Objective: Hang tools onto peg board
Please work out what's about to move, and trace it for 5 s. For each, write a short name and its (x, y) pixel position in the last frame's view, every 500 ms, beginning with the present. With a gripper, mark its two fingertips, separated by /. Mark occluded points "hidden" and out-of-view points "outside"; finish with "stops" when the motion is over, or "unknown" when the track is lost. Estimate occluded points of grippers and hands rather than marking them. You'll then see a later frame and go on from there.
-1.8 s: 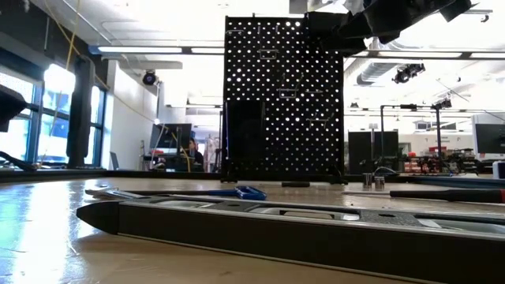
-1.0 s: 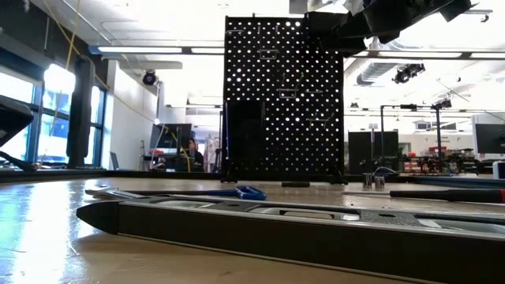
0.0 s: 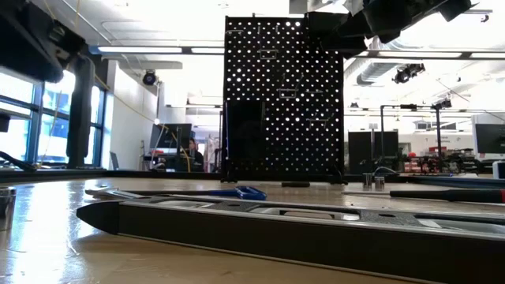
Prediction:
chrome socket: hidden hidden hidden hidden hidden (102, 98) (193, 23) (214, 5) (211, 4) (210, 6) (210, 8)
robot's left gripper: (57, 78)/(57, 78) outside outside outside outside (115, 102)/(107, 100) (212, 9)/(209, 3) (222, 9)/(218, 3) (216, 7)/(212, 1) (216, 11)/(212, 5) (216, 12)/(210, 1)
robot's right gripper: (338, 33)/(323, 46) (333, 62)/(318, 72) (330, 67)/(314, 78) (326, 61)/(311, 72) (328, 56)/(311, 68) (315, 47)/(302, 44) (288, 2)/outside (243, 4)/outside (208, 11)/outside (207, 12)/(205, 5) (208, 13)/(206, 9)

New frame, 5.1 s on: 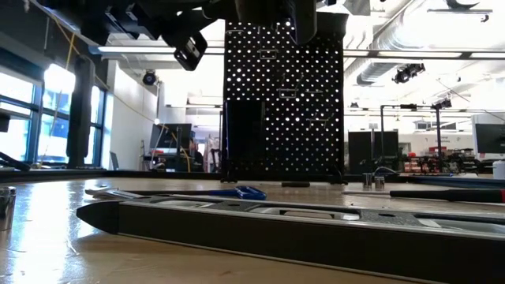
chrome socket: (210, 9) (225, 8) hidden hidden hidden hidden hidden hidden hidden hidden hidden
chrome socket: (2, 209) (2, 209) (2, 209) (2, 209) (2, 209) (2, 209) (2, 209) (2, 209) (2, 209) (6, 209) (16, 209)
robot's left gripper: (217, 13)/(210, 0) (225, 19)/outside (210, 20)/outside (164, 54)/(142, 33) (126, 85)/(92, 62) (92, 108)/(50, 91) (63, 115)/(7, 96) (56, 110)/outside (24, 173)/outside (40, 208)/outside (4, 225)/outside
robot's right gripper: (208, 14)/(207, 10) (221, 18)/(220, 13) outside outside outside (321, 10)/(323, 10) (321, 16)/(323, 16) (319, 15)/(324, 16) (317, 11)/(320, 13) outside/(323, 2) outside

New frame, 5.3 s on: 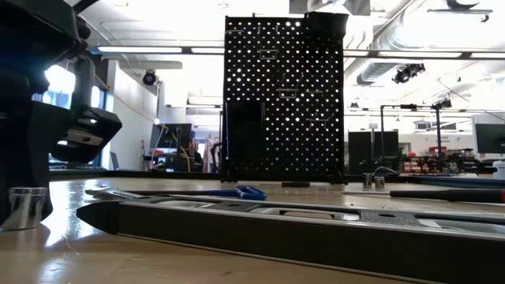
chrome socket: (25, 208) (122, 84) hidden hidden hidden hidden hidden hidden hidden hidden hidden
robot's left gripper: (29, 220)/(9, 222) (125, 92)/(117, 90) outside outside outside outside outside outside outside outside (212, 44)/(198, 27)

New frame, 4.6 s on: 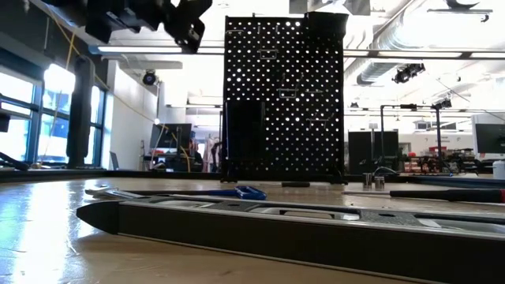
chrome socket: (368, 180) (368, 180) (368, 180) (368, 180) (368, 180) (368, 180) (368, 180) (368, 180) (368, 180) (368, 180) (351, 176)
robot's left gripper: (211, 3)/outside (213, 43)/(198, 26) (223, 51)/(208, 35) (244, 68)/(230, 53) (244, 67)/(231, 52) (245, 69)/(231, 55) (245, 69)/(232, 56) (245, 70)/(232, 57) (245, 73)/(233, 61) (247, 76)/(236, 63) (246, 79)/(235, 67)
robot's right gripper: outside outside (321, 5)/(323, 3) (321, 15)/(324, 15) (320, 13)/(324, 12) outside outside/(392, 2) (391, 84)/(393, 85) (371, 156)/(378, 156) (363, 175)/(369, 174) (360, 178)/(360, 178)

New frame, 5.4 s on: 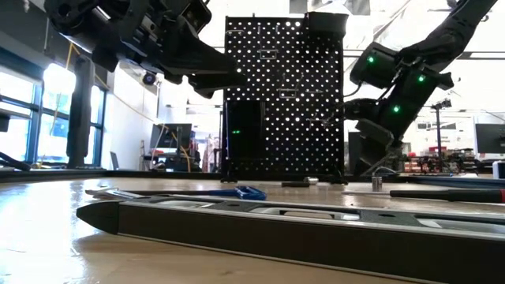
chrome socket: (311, 181) (287, 180) (272, 178) (266, 177) (267, 177) (268, 178) (270, 178) (271, 178) (273, 178) (276, 179) (279, 179)
chrome socket: (376, 183) (376, 183) (376, 183) (376, 183) (376, 183) (375, 182) (366, 177) (357, 171) (341, 145) (315, 86) (295, 54)
robot's left gripper: (247, 81)/(237, 69) (245, 86)/(235, 74) (243, 90)/(233, 78) (243, 90)/(234, 79) (243, 90)/(234, 79) (243, 90)/(233, 79) (243, 90)/(233, 79) (245, 92)/(237, 82) (247, 96)/(242, 91) (254, 65)/(247, 66) (268, 16)/(264, 21)
robot's right gripper: (353, 175)/(354, 175) (359, 169)/(363, 169) (360, 169)/(364, 169) (375, 172)/(378, 171) (371, 175)/(376, 174) (369, 182)/(373, 181) (371, 182)/(372, 182) (363, 179)/(364, 179) (337, 148)/(337, 149) (309, 78)/(308, 83) (293, 39)/(291, 45)

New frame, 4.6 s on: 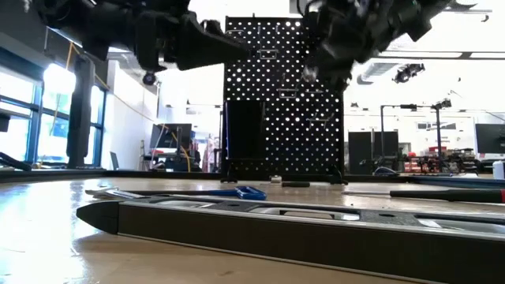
chrome socket: (276, 179) (279, 179) (283, 180) (288, 180) (294, 181) (301, 181) stops
chrome socket: (309, 74) (292, 49) (286, 50) (289, 50) (287, 42) stops
robot's left gripper: (257, 51)/(250, 54) (272, 11)/(268, 17) (290, 33)/(283, 43) (284, 21)/(280, 31) (284, 26)/(278, 35) (293, 26)/(288, 34) (296, 38)/(292, 47) (294, 44)/(291, 49) (295, 40)/(290, 53) stops
robot's right gripper: (304, 63)/(303, 68) (288, 38)/(287, 44) (284, 40)/(282, 46) (286, 42)/(284, 48) (284, 32)/(282, 38) (280, 22)/(278, 29) (282, 31)/(280, 37) (284, 32)/(281, 41) (284, 33)/(281, 40) (283, 29)/(280, 36) (283, 20)/(280, 27)

